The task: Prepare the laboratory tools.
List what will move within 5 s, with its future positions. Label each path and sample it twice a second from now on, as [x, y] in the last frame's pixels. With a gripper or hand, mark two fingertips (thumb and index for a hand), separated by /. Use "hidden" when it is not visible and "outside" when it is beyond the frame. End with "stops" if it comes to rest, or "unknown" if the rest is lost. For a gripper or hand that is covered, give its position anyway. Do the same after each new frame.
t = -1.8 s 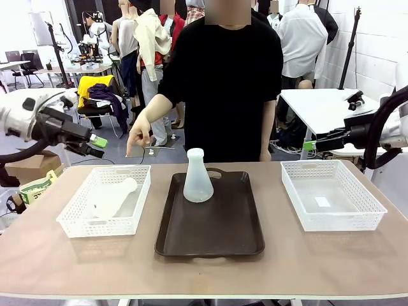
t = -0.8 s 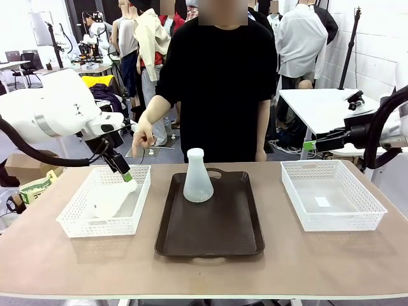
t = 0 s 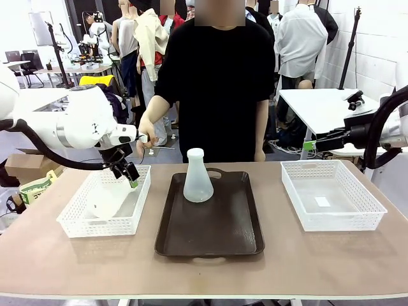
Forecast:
large translucent conical flask: [110, 200] [110, 200] [110, 200] [107, 199] [107, 199] [107, 199] [107, 199] [107, 199] [100, 189] [90, 176] [86, 170]
hand on the left: [153, 143]/[141, 157] [161, 140]/[153, 147] [175, 152]/[171, 154] [178, 157]/[173, 160] [179, 163]/[175, 165] stops
robot's left gripper: [135, 187]/[121, 178] [137, 190]/[122, 181] [137, 191]/[123, 183] [136, 192]/[126, 186] [135, 192]/[126, 187] [135, 192]/[126, 187] [135, 192]/[126, 187] [135, 192]/[126, 187] [134, 189]/[124, 184] [122, 167]/[112, 161] [120, 159]/[109, 154]

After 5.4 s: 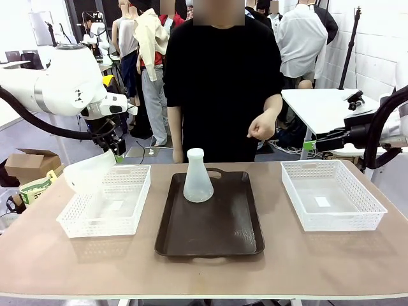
large translucent conical flask: [88, 172] [88, 172] [89, 172] [89, 172] [111, 152] [118, 152] [128, 154] [149, 164] [177, 182] [203, 203] [208, 211]
hand on the left: [182, 160]/[178, 163] [188, 161]/[184, 164] [193, 161]/[189, 164] [193, 161]/[189, 164] [188, 159]/[184, 163] [185, 159]/[181, 163] [183, 159]/[179, 163] stops
hand on the right: [249, 132]/[247, 136] [243, 142]/[242, 151] [237, 152]/[237, 165] [235, 149]/[235, 161] [232, 147]/[232, 159] [232, 147]/[233, 160] [233, 148]/[233, 160] [233, 149]/[234, 161] [237, 150]/[239, 162] [247, 146]/[246, 158] [257, 155]/[260, 160]
robot's left gripper: [120, 161]/[110, 156] [120, 161]/[110, 156] [120, 161]/[110, 156] [121, 161]/[110, 155] [135, 136]/[126, 131] [146, 115]/[146, 110] [134, 126]/[137, 122] [149, 139]/[155, 133] [176, 155]/[184, 143] [208, 182]/[216, 169] [214, 195]/[222, 183]

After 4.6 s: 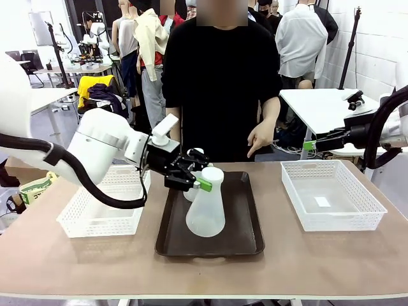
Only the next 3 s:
large translucent conical flask: [207, 207] [208, 212] [209, 216] stops
hand on the left: [181, 161]/[177, 164] [182, 161]/[178, 164] [187, 148]/[185, 153] [184, 148]/[181, 153] [180, 148]/[177, 154] [183, 153]/[180, 157] [185, 156]/[182, 159]
hand on the right: [249, 145]/[248, 157] [259, 157]/[263, 161] [253, 124]/[252, 130] [250, 124]/[249, 130] [246, 123]/[245, 129] [250, 124]/[249, 130] [253, 125]/[252, 131]
robot's left gripper: [211, 186]/[219, 173] [214, 195]/[222, 184] [209, 194]/[220, 178] [199, 197]/[213, 178] [194, 203]/[209, 185] stops

